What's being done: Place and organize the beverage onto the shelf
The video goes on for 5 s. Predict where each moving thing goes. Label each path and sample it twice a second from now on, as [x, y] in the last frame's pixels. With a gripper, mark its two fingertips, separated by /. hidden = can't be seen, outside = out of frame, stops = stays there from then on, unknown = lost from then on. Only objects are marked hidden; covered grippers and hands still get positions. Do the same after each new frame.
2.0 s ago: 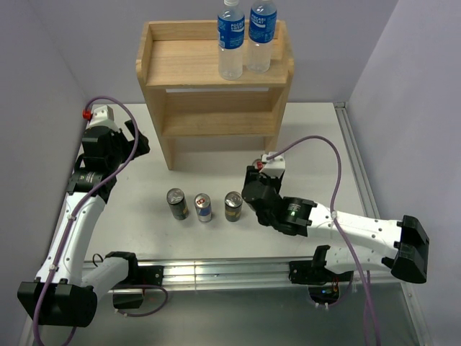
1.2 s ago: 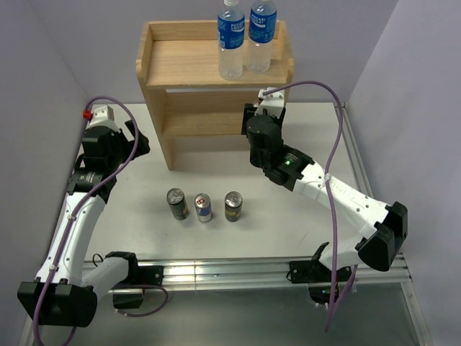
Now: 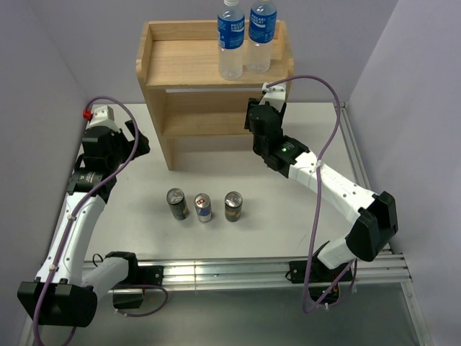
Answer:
robot's left gripper: [122, 147]/[146, 139] [122, 147]/[146, 139] [122, 147]/[146, 139] [122, 147]/[146, 139] [122, 147]/[146, 139] [121, 148]/[146, 139] [121, 149]/[145, 140] [135, 153]/[159, 147] stops
robot's right gripper: [255, 112]/[271, 114] [255, 108]/[273, 111] [252, 108]/[273, 112] [249, 109]/[274, 113] [250, 109]/[276, 114] [260, 114]/[287, 120] [252, 148]/[278, 151] [241, 202]/[264, 200] [229, 214]/[252, 212] [222, 208]/[246, 205] [223, 203]/[244, 200]

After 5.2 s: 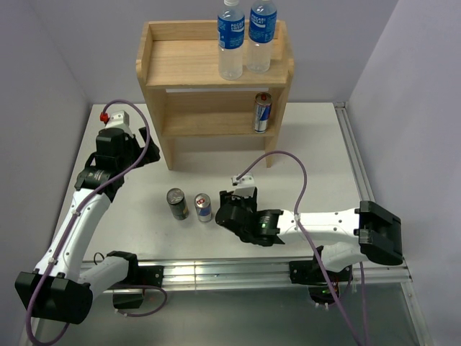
black and yellow can: [233, 206] [233, 206] [228, 182] [214, 162] [180, 156] [177, 163] [176, 166] [175, 164] [173, 161] [169, 161] [164, 162]
robot's left gripper: [133, 155]/[158, 149] [136, 155]/[160, 150] [151, 155]/[171, 161] [164, 166]/[179, 189] [170, 158]/[183, 180] [172, 144]/[186, 164] [180, 149]/[189, 163] [179, 148]/[189, 161] [174, 143]/[186, 155] [169, 144]/[182, 154] [164, 147]/[178, 155]
robot's right gripper: [225, 201]/[243, 198] [226, 200]/[244, 197] [223, 167]/[243, 163] [205, 155]/[226, 149] [171, 144]/[192, 136] [168, 154]/[188, 145] [164, 154]/[184, 146] [163, 152]/[183, 144] [160, 147]/[180, 139] [144, 134]/[175, 124] [142, 130]/[174, 121]

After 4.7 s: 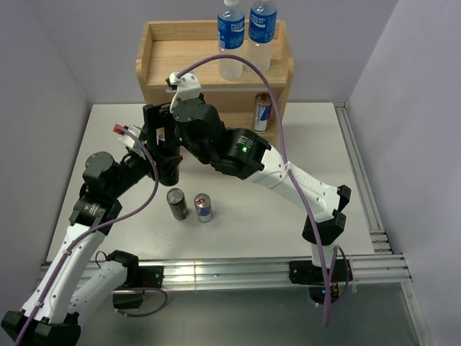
black and yellow can: [167, 162] [162, 160] [163, 151] [182, 148] [183, 139] [174, 120] [181, 110] stops
robot's left gripper: [168, 148]/[181, 156] [155, 148]/[171, 153] [159, 143]/[176, 146] [179, 139]/[197, 145] [174, 129]/[194, 132] [165, 113]/[184, 114] [172, 101]/[191, 103] [166, 100]/[183, 101] [166, 99]/[184, 99] [167, 98]/[184, 98] [169, 99]/[191, 100]
robot's right gripper: [143, 130]/[175, 120] [149, 145]/[181, 134] [195, 159]/[225, 150] [217, 173]/[247, 166] [222, 173]/[251, 167] [227, 172]/[255, 168] [231, 172]/[259, 168] [233, 171]/[261, 167] stops

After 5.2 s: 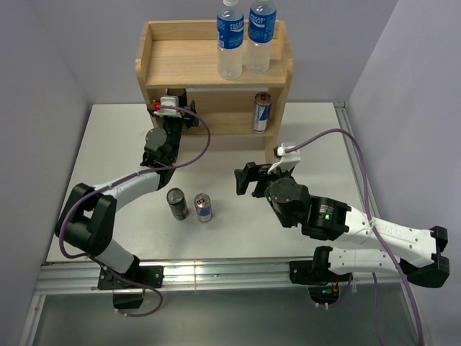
robot's left gripper: [169, 99]/[192, 100] [165, 103]/[192, 105] [157, 113]/[185, 114] [149, 144]/[176, 142] [159, 182]/[184, 178] [167, 205]/[192, 201] [164, 210]/[188, 203] [169, 209]/[186, 203] [172, 208]/[187, 203] [171, 208]/[186, 204] [176, 184]/[193, 181]
robot's right gripper: [237, 169]/[264, 166] [238, 170]/[266, 167] [241, 169]/[268, 167] [244, 172]/[271, 169] [252, 172]/[278, 170] [257, 174]/[283, 172] [259, 173]/[285, 172] [260, 175]/[285, 174] [261, 176]/[286, 175] [261, 176]/[286, 175] [257, 177]/[283, 176]

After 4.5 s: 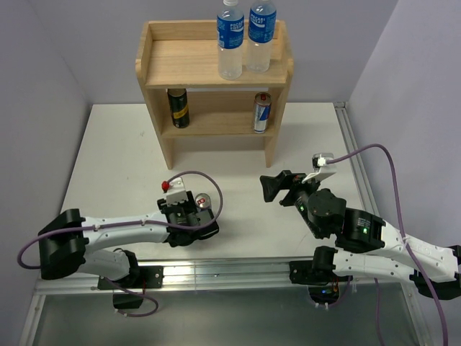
robot's left gripper: [171, 208]/[186, 204] [176, 184]/[193, 181] [189, 151]/[207, 152] [192, 131]/[209, 132] [193, 120]/[210, 121] [190, 116]/[206, 116] [188, 113]/[204, 112] [189, 112]/[204, 111] [189, 113]/[205, 111] [189, 117]/[208, 115] [189, 122]/[212, 121]

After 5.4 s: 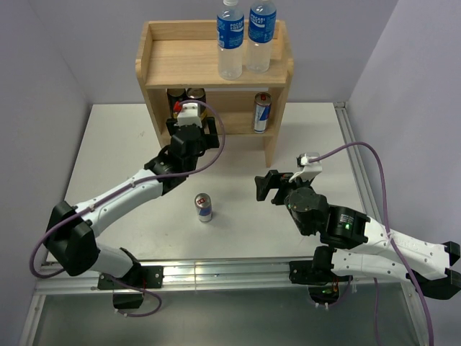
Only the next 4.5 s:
robot's left gripper: [188, 129]/[214, 129] [182, 179]/[207, 180] [192, 214]/[216, 217] [196, 208]/[215, 209] [198, 205]/[213, 205] [211, 148]/[227, 149] [230, 122]/[246, 125] [232, 117]/[247, 120] [229, 111]/[244, 114] [229, 110]/[244, 112]

